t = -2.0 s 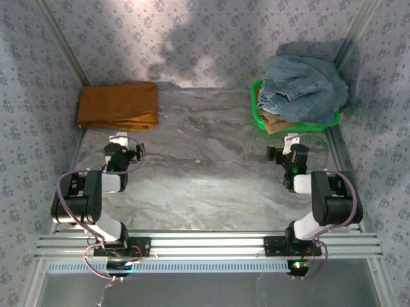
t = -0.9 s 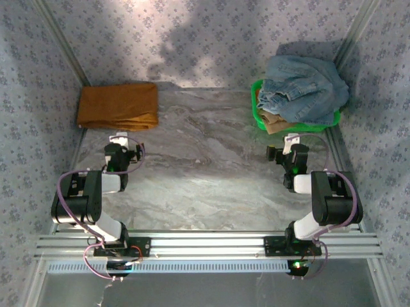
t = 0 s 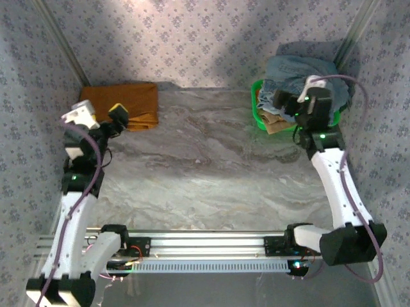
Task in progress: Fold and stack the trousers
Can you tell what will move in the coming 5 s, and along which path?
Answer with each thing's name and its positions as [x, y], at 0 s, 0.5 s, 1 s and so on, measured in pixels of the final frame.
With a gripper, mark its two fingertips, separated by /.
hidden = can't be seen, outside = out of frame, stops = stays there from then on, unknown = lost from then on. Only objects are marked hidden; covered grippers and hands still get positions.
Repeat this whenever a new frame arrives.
blue denim jeans: [302, 90] [302, 90] [302, 90] [297, 88] [274, 96] [259, 118] [254, 133] [252, 136] stops
robot's left gripper: [95, 116]/[118, 106] [110, 148]/[126, 132] [117, 152]/[132, 137] [119, 150]/[134, 136] [113, 142]/[130, 129] [105, 143]/[123, 129] [114, 151]/[131, 138] [150, 169]/[172, 165] [166, 172]/[180, 169] [171, 169]/[172, 169] [146, 152]/[147, 151]
robot's right gripper: [282, 92]/[307, 99] [297, 90]/[315, 106] [302, 93]/[306, 98] [292, 76]/[293, 76] [257, 65]/[258, 66] [189, 140]/[190, 140] [177, 136]/[193, 135] [262, 138]/[282, 149] [261, 142]/[272, 151] [262, 141]/[262, 142] [270, 137]/[270, 138]

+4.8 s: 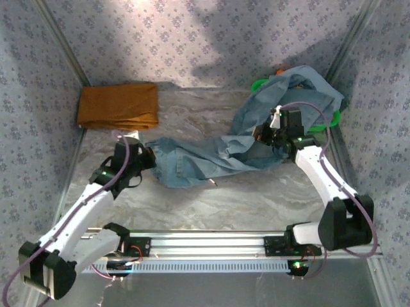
blue denim jeans: [249, 133] [254, 136] [254, 136] [249, 132] [214, 124] [201, 158] [201, 174] [202, 173] stops
robot's left gripper: [152, 154]/[152, 154] [150, 159]/[162, 155] [165, 165]/[182, 160] [172, 153]/[173, 152] [125, 115]/[127, 114] [113, 136]/[115, 135] [108, 162]/[111, 159] [101, 166]/[118, 148] [135, 195]/[155, 187] [137, 209]/[154, 201] [142, 196]/[143, 195]
robot's right gripper: [255, 132]/[255, 132] [276, 152]/[294, 166] [275, 145]/[288, 158] [275, 137]/[275, 138] [252, 98]/[253, 98] [251, 126]/[251, 126] [215, 140]/[215, 140] [219, 135]/[234, 135] [222, 194]/[236, 191] [220, 200]/[231, 198] [228, 197]/[229, 197]

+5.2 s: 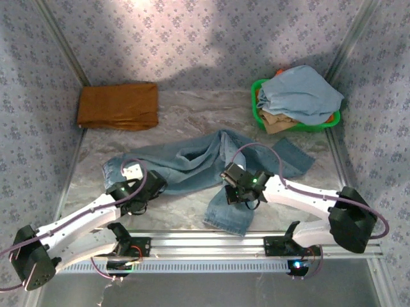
blue denim jeans: [204, 169] [211, 163] [208, 163] [208, 163] [208, 163] [209, 161] [208, 156] [195, 150] [190, 148] stops
robot's left gripper: [144, 188]/[144, 188] [137, 165]/[137, 165] [122, 133]/[123, 133] [150, 195]/[164, 192] [147, 200]/[164, 194] [155, 192]/[155, 192] [131, 156]/[132, 155] [127, 120]/[128, 120] [117, 124]/[135, 110] [128, 188]/[147, 178] [137, 187]/[149, 181]
robot's right gripper: [233, 194]/[234, 194] [253, 170]/[254, 170] [271, 116]/[271, 116] [261, 114]/[262, 114] [260, 118]/[261, 118] [264, 118]/[264, 118] [273, 116]/[273, 116] [277, 97]/[278, 97] [272, 96]/[285, 107] [240, 176]/[255, 178] [234, 174]/[243, 172]

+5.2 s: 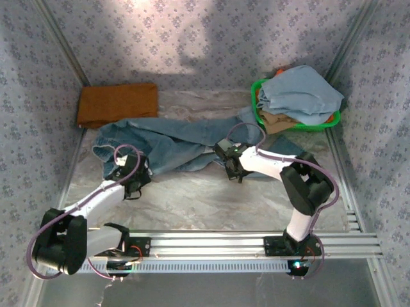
blue denim jeans: [190, 147] [190, 149] [186, 164] [184, 175] [184, 175] [180, 174] [177, 174] [176, 173] [175, 173] [178, 172] [182, 171]
robot's left gripper: [139, 178]/[140, 178] [119, 159]/[120, 158] [109, 181]/[123, 169] [138, 173]/[151, 163] [137, 179]/[147, 169] [135, 177]/[146, 167] [136, 175]/[147, 165] [136, 176]/[148, 165] [136, 176]/[148, 166] [136, 177]/[148, 166] [136, 173]/[148, 162]
robot's right gripper: [242, 171]/[242, 170] [254, 155]/[255, 155] [251, 178]/[264, 175] [283, 177]/[301, 187] [284, 185]/[289, 191] [279, 177]/[280, 177] [212, 164]/[217, 164] [226, 151]/[236, 154] [243, 159]/[252, 163] [247, 160]/[248, 160] [289, 150]/[289, 150]

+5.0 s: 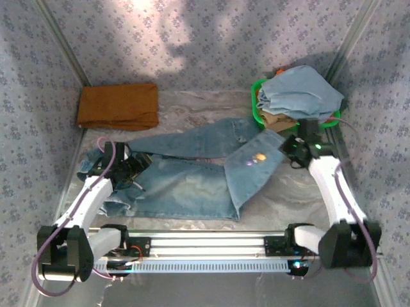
blue denim jeans: [182, 171] [193, 177] [193, 177] [193, 177] [187, 181] [183, 184] [183, 184] [183, 184] [186, 183] [187, 184] [188, 186]
robot's left gripper: [136, 173]/[148, 162] [134, 171]/[147, 160] [140, 164]/[154, 153] [163, 175]/[176, 167] [146, 185]/[158, 175] [136, 179]/[151, 167] [126, 172]/[142, 159] [127, 174]/[143, 160] [127, 164]/[144, 151] [132, 156]/[149, 145] [161, 167]/[177, 159]
robot's right gripper: [287, 150]/[288, 150] [296, 165]/[305, 174] [282, 189]/[283, 189] [281, 178]/[281, 179] [267, 177]/[267, 177] [246, 149]/[254, 151] [220, 149]/[231, 146] [233, 148]/[234, 147] [263, 132]/[263, 132] [293, 157]/[293, 157] [290, 160]/[290, 161]

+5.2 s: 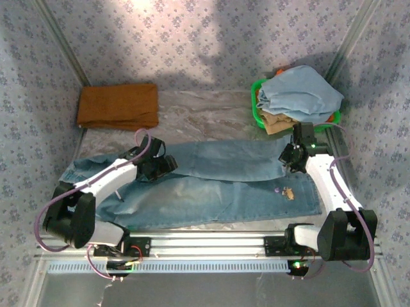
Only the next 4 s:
blue denim jeans: [188, 186] [188, 187] [187, 188] [184, 186] [179, 180] stops
robot's left gripper: [161, 174]/[174, 167] [163, 170]/[170, 165] [161, 162]/[162, 162] [151, 156]/[151, 156] [172, 118]/[172, 117] [166, 126]/[179, 118] [158, 156]/[171, 148] [160, 163]/[161, 163] [158, 162]/[159, 162]
robot's right gripper: [290, 160]/[290, 161] [289, 162]/[289, 162] [290, 162]/[290, 163] [287, 177]/[288, 178] [278, 151]/[280, 156] [267, 128]/[276, 137] [253, 169]/[268, 167] [268, 161]/[268, 161] [267, 149]/[267, 149]

